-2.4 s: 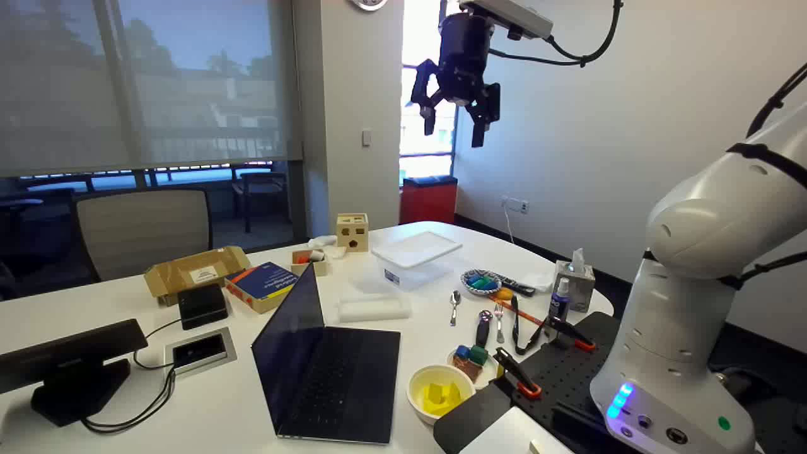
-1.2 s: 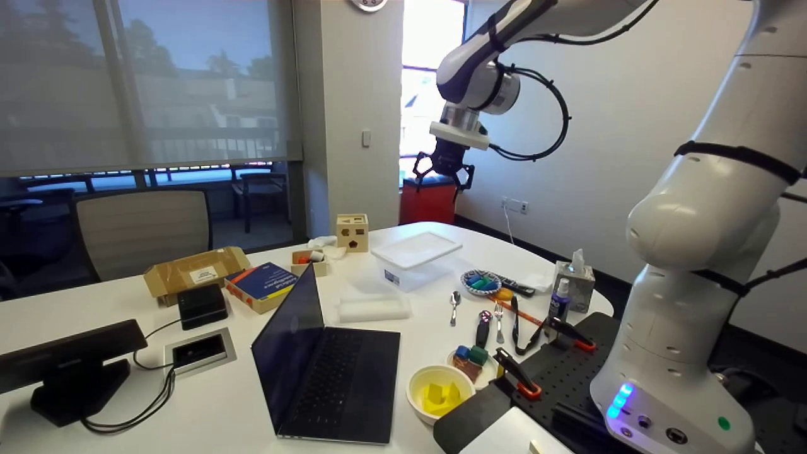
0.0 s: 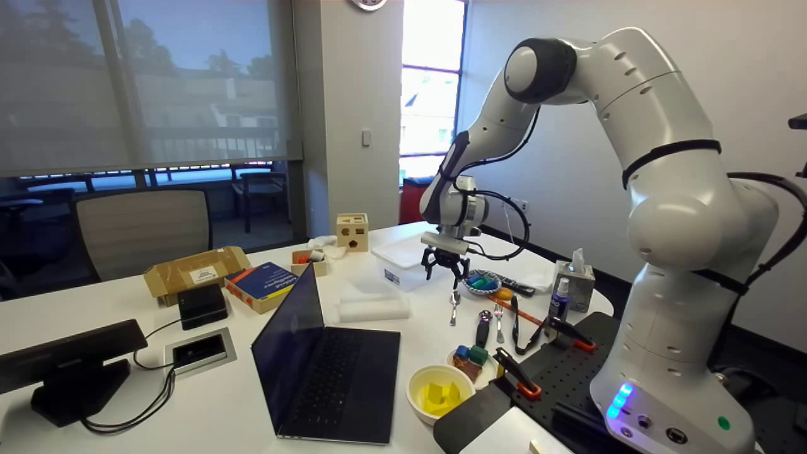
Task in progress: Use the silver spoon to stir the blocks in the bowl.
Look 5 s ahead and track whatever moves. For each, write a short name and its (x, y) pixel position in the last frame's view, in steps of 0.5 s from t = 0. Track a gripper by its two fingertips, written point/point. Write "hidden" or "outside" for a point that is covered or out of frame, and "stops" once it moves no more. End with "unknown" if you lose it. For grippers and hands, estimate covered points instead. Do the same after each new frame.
silver spoon: (454, 306) (454, 306) (454, 306) (453, 305) (449, 297) (445, 290) (448, 282) (457, 275) (467, 267) (468, 269) (471, 276)
gripper: (455, 287)/(430, 279) (461, 301)/(437, 294) (464, 313)/(441, 307) (456, 316)/(446, 313) (452, 315)/(449, 314) (445, 310)/(442, 308) (446, 274)/(443, 272) (459, 262)/(457, 260) (464, 272)/(462, 269) (463, 275)/(460, 273) (467, 282)/(465, 280)

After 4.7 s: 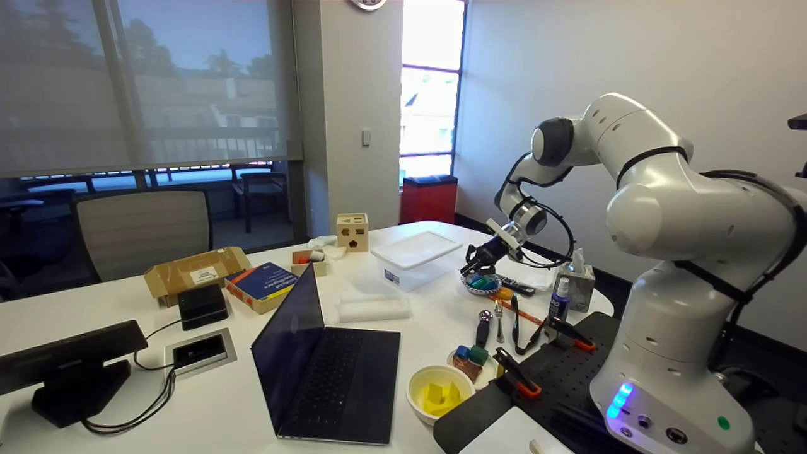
gripper: (464, 277)/(462, 274) (471, 286)/(469, 284) (476, 273)/(474, 271) (463, 256)/(462, 254) (458, 264)/(456, 261) (462, 271)/(461, 269) (472, 275)/(471, 272) (471, 263)/(470, 261) (461, 260)/(460, 257) (460, 271)/(459, 269) (464, 273)/(463, 271)

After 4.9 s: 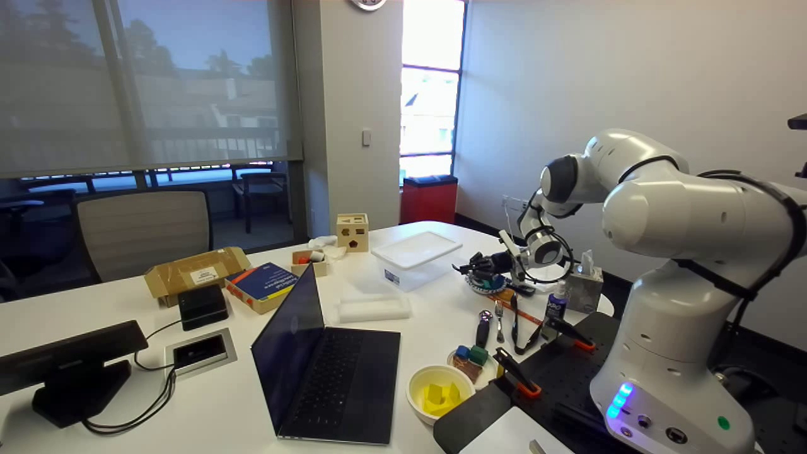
silver spoon: (465, 271) (474, 271) (471, 264) (468, 264) (465, 269) (475, 270) (474, 261) (460, 267) (444, 281) (435, 309) (446, 323)
gripper: (462, 274)/(461, 271) (471, 273)/(470, 271) (470, 266)/(469, 263) (463, 262)/(462, 259) (462, 269)/(461, 267) (472, 271)/(471, 269) (473, 263)/(472, 261) (459, 256)/(458, 254) (440, 284)/(439, 283) (429, 318)/(427, 317) (448, 329)/(445, 327)

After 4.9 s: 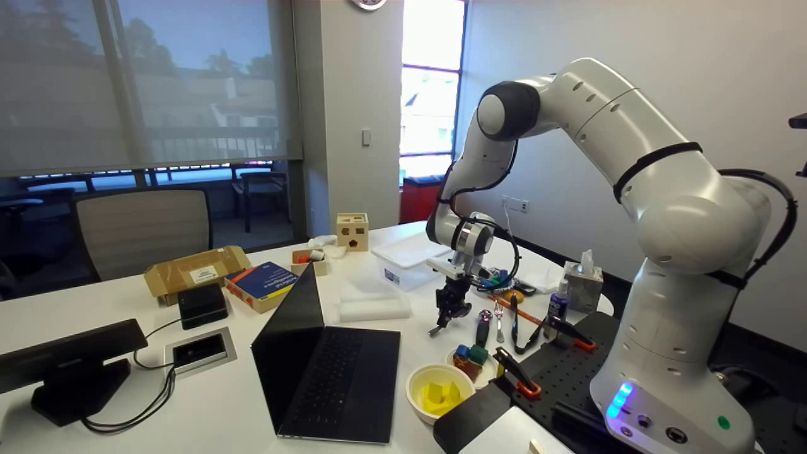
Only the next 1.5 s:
gripper: (443, 327)/(441, 326) (455, 333)/(449, 329) (460, 327)/(444, 316) (463, 292)/(444, 278)

